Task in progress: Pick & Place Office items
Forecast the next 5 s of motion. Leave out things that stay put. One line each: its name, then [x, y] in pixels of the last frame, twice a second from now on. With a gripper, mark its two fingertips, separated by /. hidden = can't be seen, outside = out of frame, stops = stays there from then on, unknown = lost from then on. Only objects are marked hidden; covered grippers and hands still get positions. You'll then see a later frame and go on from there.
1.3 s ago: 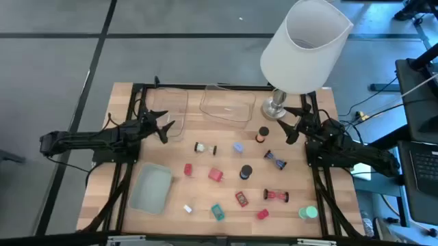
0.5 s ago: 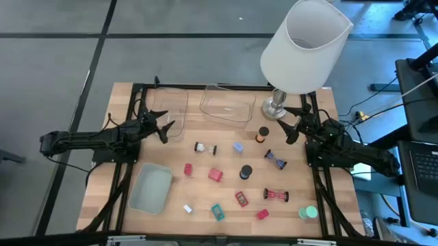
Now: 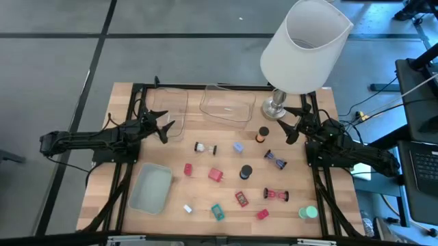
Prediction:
robot's left gripper: [169, 112]/[175, 121] [169, 111]/[175, 119] [167, 108]/[174, 115] [170, 108]/[175, 117] [174, 114]/[177, 124] [183, 119]/[185, 130] [205, 119]/[208, 131] [213, 137]/[213, 149] [213, 146]/[210, 157] [215, 145]/[212, 156] [218, 146]/[215, 156]

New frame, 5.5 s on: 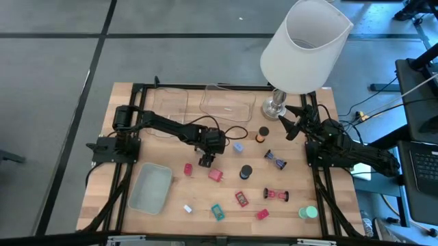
white hourglass with black caps: [205, 148] [206, 148] hidden [177, 111] [164, 105] [162, 102] [165, 101] stops
robot's left gripper: [217, 147]/[214, 157] [218, 146]/[217, 155] [224, 126]/[226, 136] [189, 104]/[196, 111] [158, 95]/[166, 96] [159, 93]/[167, 94] [162, 92]/[170, 93] stops

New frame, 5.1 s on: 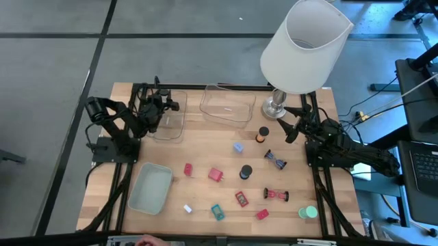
large red sharpener: [216, 175] [216, 175] [216, 175] [216, 175] [216, 175] [216, 175] [216, 175] [216, 175] [216, 175] [220, 174] [230, 132]
robot's left gripper: [161, 89]/[170, 91] [161, 89]/[170, 91] [161, 89]/[171, 91] [166, 85]/[175, 89] [201, 100]/[207, 109] [220, 136]/[222, 149] [218, 163]/[217, 179] [217, 169]/[216, 184] [218, 168]/[216, 182] [222, 173]/[220, 182] [230, 117]/[235, 126]

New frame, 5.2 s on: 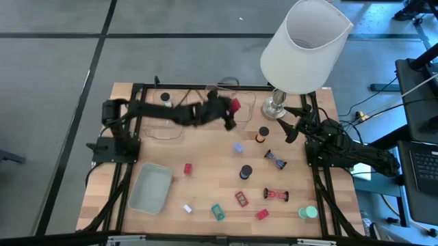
large red sharpener: [233, 105] [233, 104] [233, 103] [228, 104] [225, 104] [225, 105] stops
robot's left gripper: [232, 101]/[237, 109] [226, 94]/[231, 99] [230, 102]/[236, 107] [224, 103]/[230, 107] [222, 103]/[229, 107] [222, 103]/[229, 107] [224, 99]/[231, 104] [233, 116]/[236, 126] [211, 157]/[211, 168] [187, 156]/[193, 165] [184, 158]/[192, 166]

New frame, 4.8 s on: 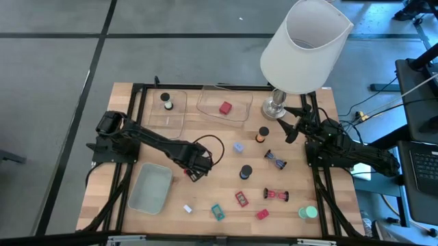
small red sharpener: [188, 169] [188, 169] [189, 172] [187, 171] [202, 137] [214, 109] hidden hidden [211, 104] stops
robot's left gripper: [185, 157]/[191, 166] [183, 159]/[194, 167] [181, 165]/[192, 173] [182, 166]/[188, 172] [192, 148]/[196, 151] [214, 107]/[218, 109] [213, 102]/[216, 105] [211, 104]/[214, 108] [210, 105]/[213, 109] [210, 102]/[214, 108] [215, 96]/[220, 102]

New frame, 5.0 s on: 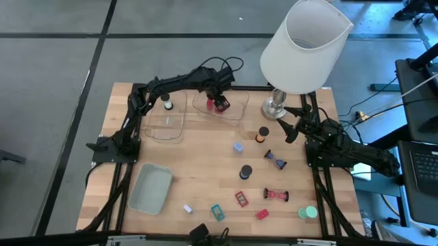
robot's left gripper: [215, 96]/[220, 102] [216, 116]/[218, 122] [233, 144]/[231, 151] [235, 144]/[232, 153] [234, 150]/[229, 159] [233, 143]/[230, 152] [232, 137]/[229, 146] [234, 141]/[230, 150] [238, 141]/[234, 151] stops

